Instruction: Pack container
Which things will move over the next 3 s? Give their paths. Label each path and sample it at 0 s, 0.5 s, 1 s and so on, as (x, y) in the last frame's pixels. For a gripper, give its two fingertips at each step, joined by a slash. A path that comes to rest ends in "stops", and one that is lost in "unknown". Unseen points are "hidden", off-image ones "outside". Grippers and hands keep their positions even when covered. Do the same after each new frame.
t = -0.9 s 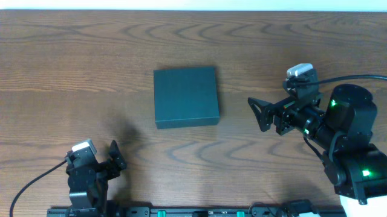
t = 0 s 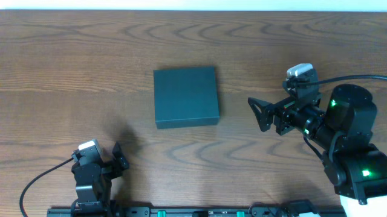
robot's right gripper: (249, 99)/(280, 84) (255, 106)/(288, 90) (258, 137)/(290, 127) (256, 143)/(287, 133) stops

